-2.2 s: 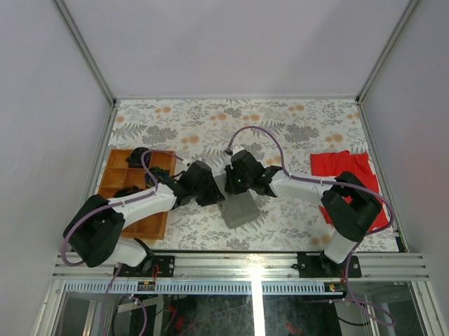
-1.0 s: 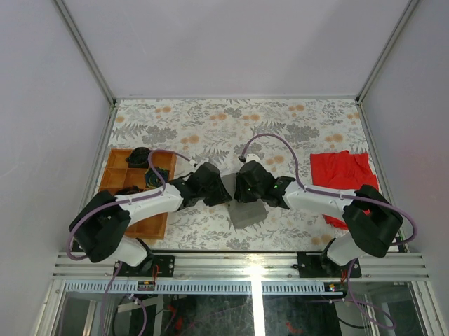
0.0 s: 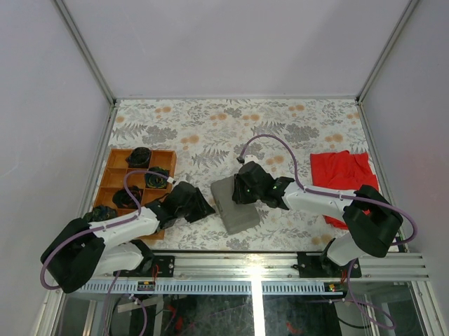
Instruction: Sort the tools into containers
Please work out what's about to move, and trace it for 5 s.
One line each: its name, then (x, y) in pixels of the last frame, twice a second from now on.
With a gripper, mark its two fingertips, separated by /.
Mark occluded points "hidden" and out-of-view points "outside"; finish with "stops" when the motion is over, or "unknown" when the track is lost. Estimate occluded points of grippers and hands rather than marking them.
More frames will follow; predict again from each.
gray tool case: (235, 204) (235, 204) (235, 203) (235, 202) (235, 202) (236, 201) (245, 199) (249, 202) stops
robot's left gripper: (207, 214)/(213, 210) (215, 211)/(217, 209) (215, 209)/(215, 208) (218, 201)/(219, 200) (218, 202)/(219, 202) (218, 202)/(219, 202) (218, 203)/(219, 202) (215, 209)/(215, 208) stops
robot's right gripper: (234, 198)/(239, 197) (233, 198)/(238, 197) (238, 198)/(250, 194) (235, 201)/(254, 192) (220, 206)/(239, 195) (224, 205)/(244, 194) (251, 194)/(272, 189) (274, 194)/(297, 192) (250, 200)/(264, 196) (243, 205)/(251, 201) (248, 202)/(249, 202)

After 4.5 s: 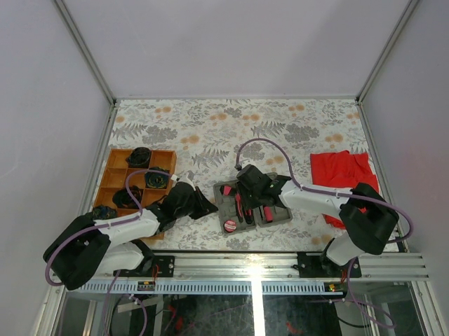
pink-handled pliers: (243, 202) (243, 199) (257, 192) (271, 198) (273, 201) stops
robot's right gripper: (243, 205)/(251, 202) (249, 202)/(249, 202) (262, 191)/(263, 191) (278, 200)/(279, 200) (279, 204)/(280, 204) (277, 203)/(282, 202) (277, 200)/(281, 199) (278, 203)/(279, 203) (277, 204)/(278, 204) (276, 201)/(280, 200) (292, 192)/(301, 193)

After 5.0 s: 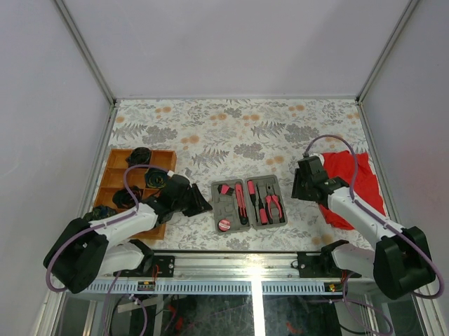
robot's left gripper: (207, 208)/(211, 207) (209, 208)/(209, 208) (210, 209)/(210, 209) (208, 209)/(208, 209) (215, 201)/(215, 201) (215, 201)/(215, 201) (223, 200)/(223, 200) (236, 202)/(236, 202) (240, 204)/(240, 204) stops
robot's right gripper: (293, 193)/(302, 194) (288, 197)/(294, 198) (282, 198)/(289, 199) (280, 196)/(287, 198) (274, 195)/(281, 197) (283, 194)/(294, 197) (288, 194)/(297, 198) (280, 195)/(284, 196) (268, 192)/(273, 193) (291, 194)/(295, 195) (278, 196)/(279, 196)

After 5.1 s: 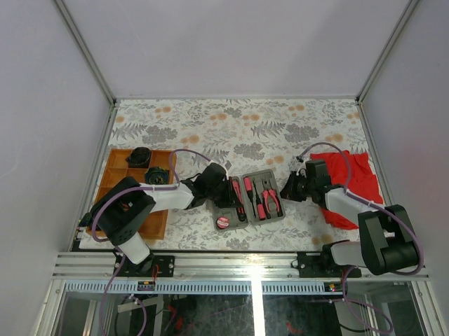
gray tool case: (247, 200) (246, 199) (241, 198) (237, 199) (233, 200) (228, 200) (227, 200) (225, 201) (225, 202) (236, 204) (237, 204)
pink-handled pliers: (270, 197) (267, 190) (252, 193) (246, 194) hidden hidden hidden hidden hidden hidden hidden
robot's left gripper: (241, 204)/(241, 204) (242, 204)/(242, 204) (246, 203)/(246, 203) (245, 204)/(246, 204) (243, 204)/(243, 204) (240, 207)/(241, 207) (239, 209)/(239, 209) (236, 208)/(237, 208) (230, 210)/(230, 210) (223, 212)/(224, 212) (223, 212)/(223, 212)
robot's right gripper: (277, 195)/(278, 195) (274, 185)/(275, 185) (256, 188)/(256, 188) (253, 190)/(253, 190) (250, 193)/(251, 193) (244, 195)/(245, 195) (238, 197)/(239, 197) (240, 192)/(243, 192) stops

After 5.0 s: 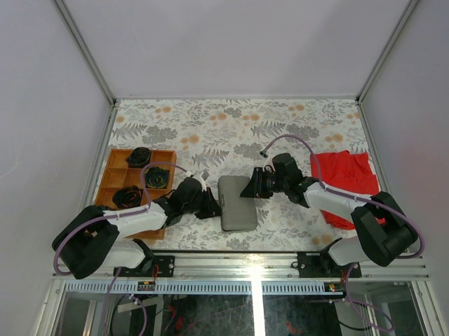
robot's left gripper: (222, 212)/(223, 212) (212, 210)/(215, 209) (204, 207)/(220, 203) (209, 206)/(225, 201) (215, 206)/(226, 204) (217, 206)/(226, 204) (218, 205)/(226, 204) (216, 201)/(224, 201) (191, 173)/(216, 171) (158, 172)/(182, 164) (152, 182)/(176, 174)
robot's right gripper: (241, 194)/(244, 195) (247, 193)/(256, 192) (240, 198)/(257, 197) (239, 201)/(252, 201) (239, 200)/(250, 200) (239, 199)/(249, 201) (238, 200)/(249, 201) (241, 197)/(254, 197) (258, 169)/(280, 166) (290, 169)/(315, 169) (296, 177)/(321, 177)

